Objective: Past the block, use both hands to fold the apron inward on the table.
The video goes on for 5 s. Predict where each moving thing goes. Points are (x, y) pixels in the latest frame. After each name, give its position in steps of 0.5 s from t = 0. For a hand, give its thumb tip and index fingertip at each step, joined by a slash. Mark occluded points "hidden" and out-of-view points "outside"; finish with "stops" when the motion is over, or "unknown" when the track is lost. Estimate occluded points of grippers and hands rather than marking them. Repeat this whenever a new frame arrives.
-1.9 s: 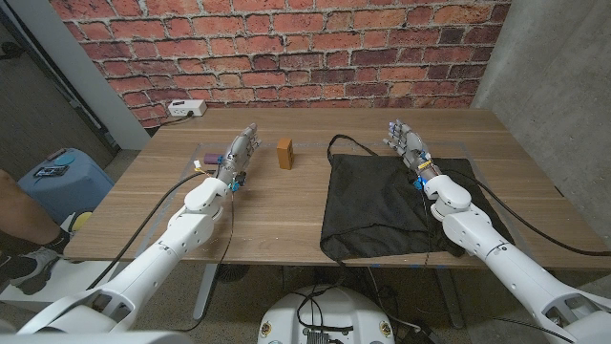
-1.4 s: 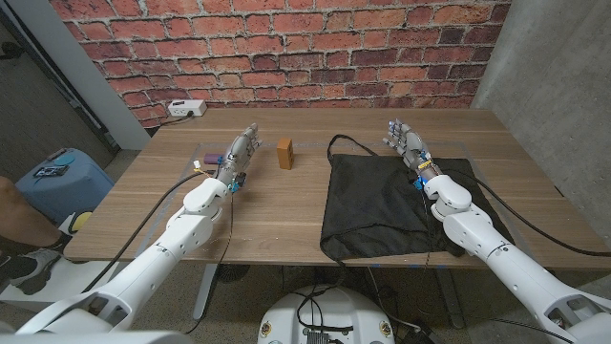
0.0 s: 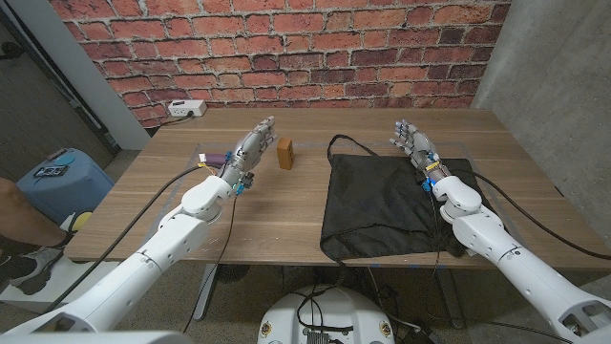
left robot hand: (275, 137)/(273, 118) (286, 136)/(284, 121) (297, 136)/(296, 124) (305, 143)/(306, 131) (311, 152)/(311, 138) (316, 162)/(317, 147) (322, 173)/(324, 157) (327, 184)/(331, 168) (332, 195)/(337, 180) (337, 207)/(342, 192) (340, 217)/(346, 201)
right robot hand: (390, 140)/(397, 123) (394, 140)/(401, 123) (398, 140)/(406, 122) (403, 138)/(409, 121) (408, 135)/(415, 118) (415, 134)/(421, 117) (421, 135)/(427, 118) (426, 136)/(433, 119) (432, 138)/(439, 121) (437, 140)/(444, 123) (442, 142)/(450, 124)

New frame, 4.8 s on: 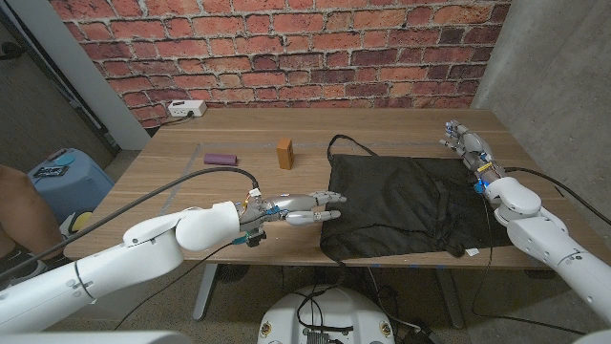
left robot hand: (340, 214)/(346, 200) (341, 222)/(348, 204) (342, 228)/(350, 209) (342, 234)/(350, 215) (342, 239)/(350, 222) (342, 243)/(349, 226) (343, 245)/(349, 229) (344, 247)/(351, 232) (346, 248)/(353, 233) stops
right robot hand: (440, 141)/(448, 124) (446, 143)/(453, 125) (451, 143)/(459, 126) (454, 144)/(462, 126) (456, 144)/(463, 126) (456, 144)/(463, 126) (456, 144)/(462, 127) (456, 144)/(462, 127) (458, 144)/(460, 127) (461, 145)/(457, 128) (464, 147)/(454, 133)

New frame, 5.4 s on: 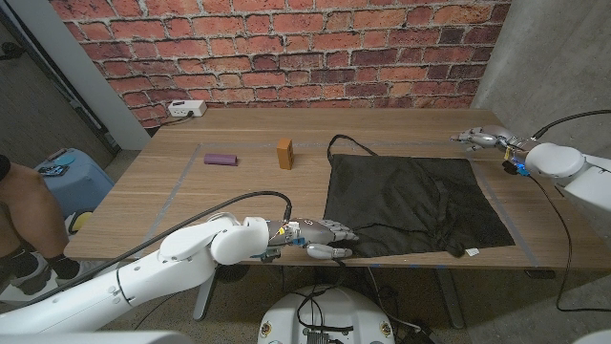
right robot hand: (466, 149)/(452, 138) (465, 149)/(455, 146) (465, 151)/(458, 153) (465, 156)/(460, 157) (463, 158)/(458, 160) (457, 161)/(453, 162) (454, 161)/(452, 163) (456, 161)/(454, 163) (456, 158)/(454, 160) (455, 156)/(453, 158) (453, 156)/(450, 158)

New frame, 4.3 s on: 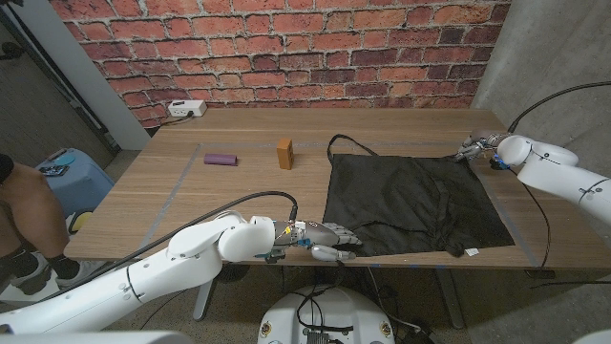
right robot hand: (456, 157)/(454, 159) (454, 156)/(451, 158) (450, 154)/(447, 156) (446, 152)/(444, 152) (443, 150)/(441, 148) (439, 148)/(438, 145) (435, 147)/(434, 143) (430, 145)/(430, 141) (429, 142)/(429, 137) (427, 138)/(429, 132) (424, 137)/(426, 129)

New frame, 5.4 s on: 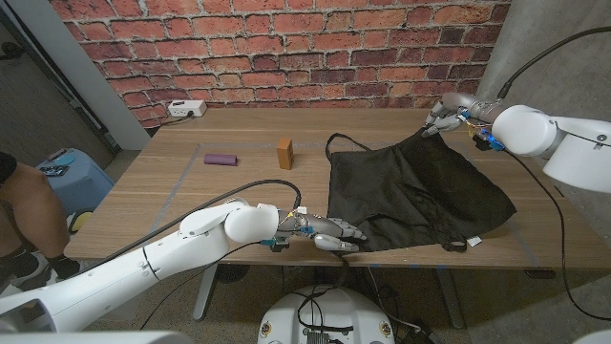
black apron: (412, 194) (411, 193) (408, 193) (402, 195) (397, 197) (391, 199) (384, 203) (380, 207) (376, 208) stops
right robot hand: (422, 136)/(424, 128) (418, 135)/(420, 127) (409, 138)/(411, 129) (398, 140)/(400, 132) (387, 143)/(389, 135) (378, 146)/(379, 138) (366, 157)/(367, 148) (354, 167)/(354, 158) (344, 170)/(343, 161) (338, 177)/(337, 169) (334, 182)/(334, 174)

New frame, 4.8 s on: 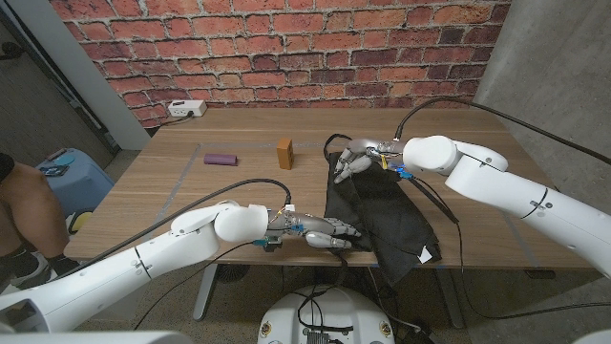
left robot hand: (350, 245)/(360, 235) (349, 245)/(359, 234) (345, 243)/(353, 232) (341, 241)/(350, 230) (338, 239)/(347, 229) (335, 237)/(345, 226) (330, 234)/(339, 224) (328, 228)/(338, 217) (335, 223)/(344, 211) (339, 222)/(348, 212) (341, 225)/(350, 214)
right robot hand: (335, 182)/(335, 173) (332, 183)/(332, 175) (327, 181)/(326, 175) (325, 181)/(321, 175) (323, 181)/(317, 176) (321, 182)/(311, 176) (320, 178)/(310, 172) (323, 177)/(312, 171) (328, 173)/(318, 166) (334, 165)/(324, 158) (340, 158)/(331, 151)

